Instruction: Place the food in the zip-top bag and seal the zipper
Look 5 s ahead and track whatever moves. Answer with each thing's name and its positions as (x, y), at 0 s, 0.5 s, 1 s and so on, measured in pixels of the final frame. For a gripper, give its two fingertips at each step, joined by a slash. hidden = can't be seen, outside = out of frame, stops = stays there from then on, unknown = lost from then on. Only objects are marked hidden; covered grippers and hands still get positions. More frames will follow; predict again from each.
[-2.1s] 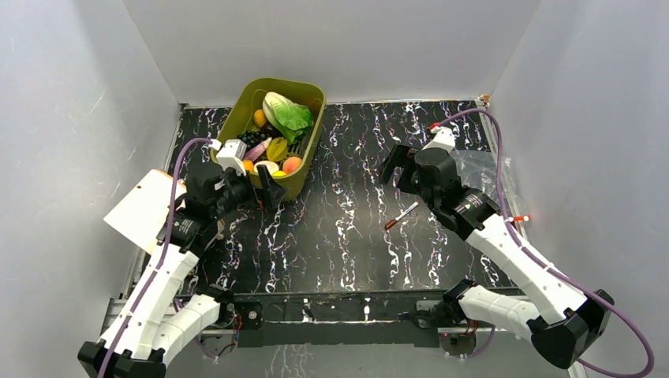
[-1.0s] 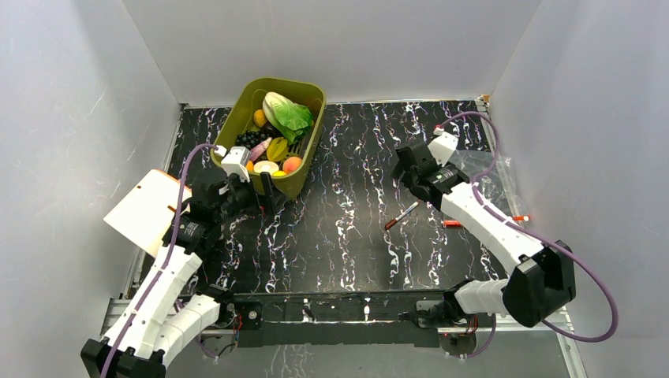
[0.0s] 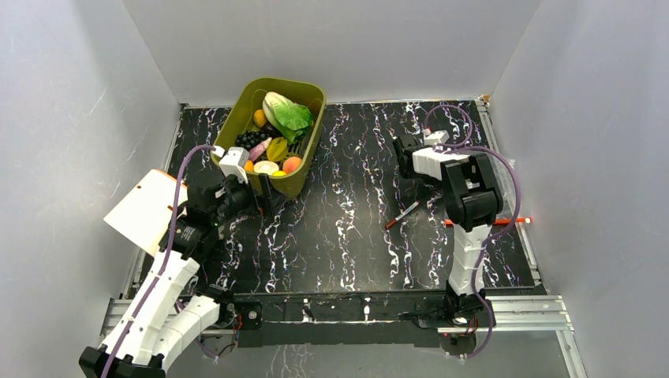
clear zip-top bag with orange zipper: (482, 188) (475, 175) (430, 158) (352, 180) (329, 177) (326, 169) (334, 176) (348, 190) (341, 184) stops
left gripper: (285, 198)/(269, 217) (284, 200)/(267, 219) (294, 208)/(275, 228) (321, 219)/(301, 235) (333, 231)/(308, 250) (325, 225)/(306, 242) (321, 218)/(313, 225) (322, 211)/(319, 215) (330, 198)/(328, 203) (332, 193)/(330, 198) (325, 190)/(323, 194)
right gripper: (402, 171)/(421, 181) (404, 161)/(419, 165) (384, 157)/(393, 160) (351, 176)/(354, 179) (338, 171)/(340, 174) (335, 166)/(337, 169) (336, 172)/(343, 180) (344, 181)/(362, 202) (352, 192)/(376, 219) (354, 190)/(375, 211) (368, 180)/(377, 190)

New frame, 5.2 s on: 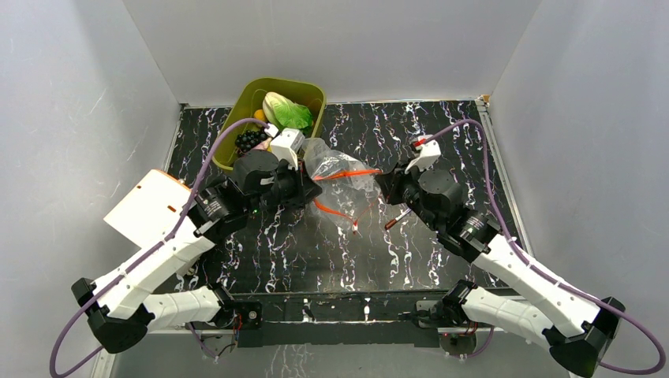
clear zip-top bag with orange zipper: (341, 185) (356, 181) (354, 184) (350, 187) (349, 188) (363, 189) stops
left gripper: (321, 188)/(320, 192) (332, 200)/(314, 216) (340, 196)/(324, 212) (333, 191)/(327, 198) (322, 187)/(321, 191) (324, 180)/(320, 198) (296, 137)/(300, 165) (278, 105)/(291, 135) (273, 90)/(290, 119) (278, 96)/(294, 122) (275, 101)/(288, 125)
right gripper: (375, 175)/(377, 180) (363, 176)/(365, 180) (356, 179)/(358, 183) (363, 182)/(366, 186) (375, 183)/(377, 187) (368, 180)/(370, 184) (360, 180)/(362, 184) stops

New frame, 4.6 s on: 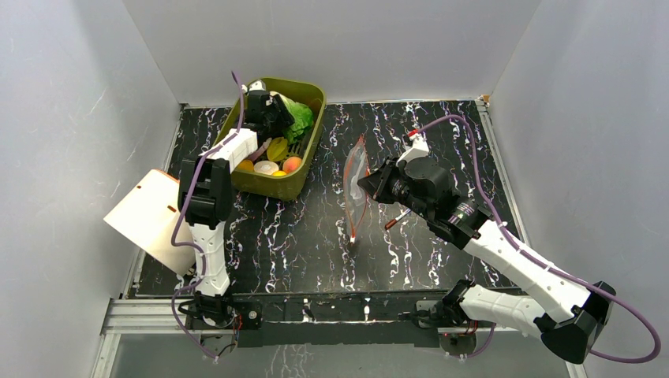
clear zip-top bag with orange zipper: (358, 188) (361, 186) (367, 175) (370, 160) (366, 158) (347, 162) (339, 160) (348, 152) (352, 148) (352, 146) (350, 153)
green lettuce head: (291, 116) (289, 115) (287, 112) (291, 135) (300, 171) (321, 195) (334, 206) (331, 206) (326, 202) stops
left gripper: (278, 97)/(294, 122) (274, 102)/(287, 125) (272, 103)/(282, 124) (274, 128)/(283, 144) (284, 163)/(293, 179) (304, 186)/(312, 203) (316, 196)/(323, 213) (314, 194)/(320, 210) (311, 191)/(316, 207) stops
right gripper: (356, 182)/(359, 185) (359, 181)/(362, 184) (366, 171)/(368, 174) (366, 158)/(368, 161) (364, 154)/(366, 157) (357, 160)/(359, 164) (351, 166)/(353, 169) (348, 167)/(350, 170) (345, 170)/(347, 173) (337, 177)/(339, 181) (333, 184)/(335, 187)

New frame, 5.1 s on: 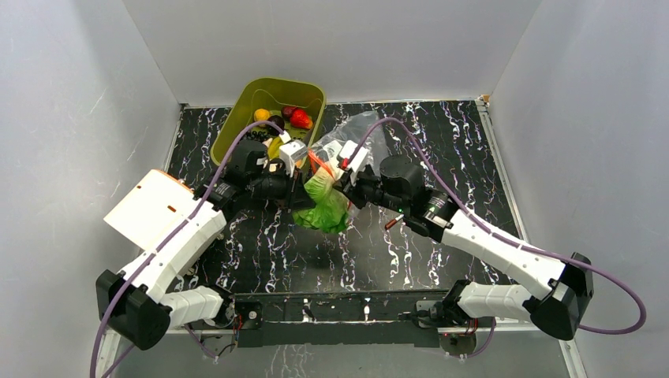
clear zip-top bag with orange zipper: (350, 155) (346, 165) (354, 169) (354, 170) (348, 201) (342, 231) (344, 221) (349, 223) (353, 224) stops
green lettuce head: (324, 198) (324, 196) (323, 195) (322, 196) (315, 213) (307, 230) (313, 227) (315, 220) (318, 212) (320, 206) (323, 201)
left gripper: (310, 190)/(315, 206) (311, 190)/(318, 206) (311, 190)/(317, 206) (311, 192)/(317, 207) (311, 197)/(306, 212) (312, 202)/(295, 216) (298, 196)/(274, 216) (289, 202)/(268, 220) (281, 208)/(263, 224) (293, 211)/(280, 222) (305, 212)/(298, 219)
right gripper: (332, 185)/(334, 188) (332, 196)/(334, 199) (326, 203)/(328, 206) (323, 205)/(325, 208) (317, 207)/(319, 210) (312, 210)/(314, 213) (313, 210)/(315, 213) (319, 199)/(321, 202) (325, 188)/(327, 192) (325, 184)/(327, 188) (323, 182)/(325, 186)

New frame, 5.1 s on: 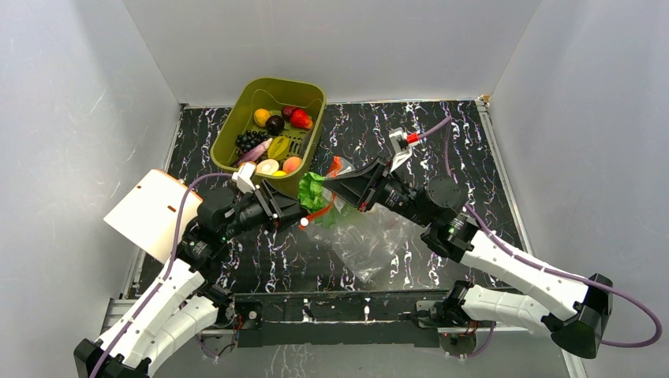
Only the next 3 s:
clear zip-top bag with orange zipper: (358, 222) (354, 223) (349, 223) (340, 215) (346, 212) (352, 211) (358, 217)
green lettuce head: (323, 199) (324, 201) (323, 202) (316, 212) (321, 215) (326, 220) (328, 224)
left gripper: (307, 212)/(302, 218) (308, 210)/(303, 217) (308, 207)/(304, 214) (308, 196)/(301, 205) (297, 197)/(284, 211) (295, 201)/(281, 216) (314, 211)/(308, 216)
right gripper: (322, 182)/(324, 186) (318, 184)/(320, 188) (315, 188)/(317, 191) (319, 190)/(322, 193) (327, 193)/(329, 196) (331, 197)/(333, 200) (327, 203)/(329, 207)

